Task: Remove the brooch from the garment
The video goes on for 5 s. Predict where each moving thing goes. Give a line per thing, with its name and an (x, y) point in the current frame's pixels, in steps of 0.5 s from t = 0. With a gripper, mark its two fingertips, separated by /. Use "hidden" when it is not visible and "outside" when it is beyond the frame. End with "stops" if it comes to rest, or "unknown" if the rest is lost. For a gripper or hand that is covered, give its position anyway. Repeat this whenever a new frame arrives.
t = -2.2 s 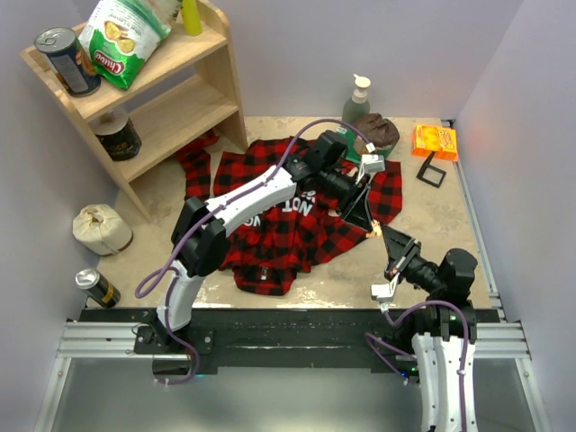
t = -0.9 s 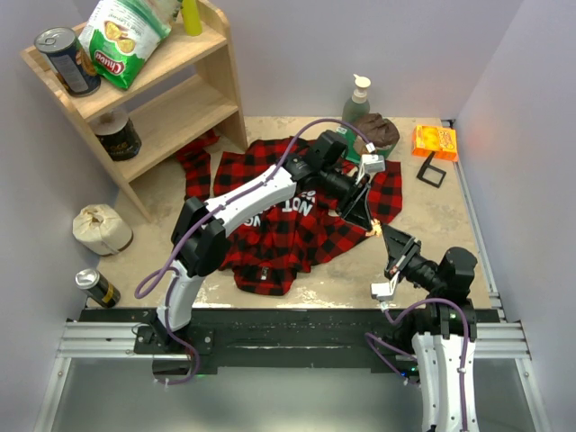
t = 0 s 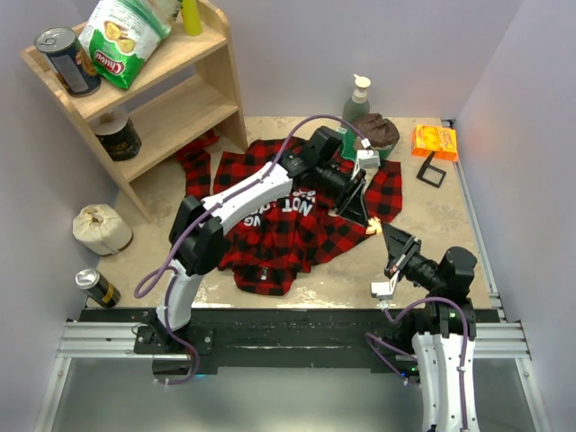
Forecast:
gold and orange leaf brooch: (373, 226) (373, 226) (373, 226) (373, 226) (373, 226) (373, 227) (373, 226) (374, 224) (377, 223) (379, 215) (379, 206)
left gripper: (366, 227)/(370, 222) (370, 222)/(374, 219) (371, 224)/(375, 220) (370, 226)/(374, 222) (370, 227)/(374, 222) (370, 227)/(373, 223) (369, 227)/(373, 223) (361, 218)/(365, 213) (340, 192)/(344, 188) (320, 184)/(325, 180) (310, 187)/(314, 183)
right gripper: (381, 226)/(383, 222) (381, 226)/(383, 222) (381, 226)/(383, 222) (381, 226)/(383, 222) (381, 226)/(383, 222) (381, 226)/(383, 222) (381, 225)/(383, 222) (382, 225)/(384, 221) (384, 224)/(387, 221) (385, 220)/(388, 217) (384, 213)/(386, 210)

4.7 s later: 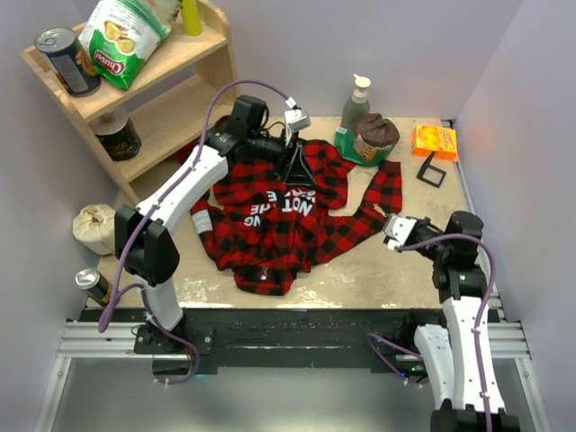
gold and orange leaf brooch: (380, 210) (379, 203) (398, 181) hidden hidden hidden hidden hidden hidden hidden (423, 169)
black hinged display case: (431, 170) (431, 170) (431, 170) (431, 170) (431, 170) hidden hidden (419, 169) stops
right gripper: (385, 217)/(388, 214) (383, 210)/(385, 206) (398, 191)/(402, 188) (410, 182)/(414, 179) (418, 176)/(421, 174) stops

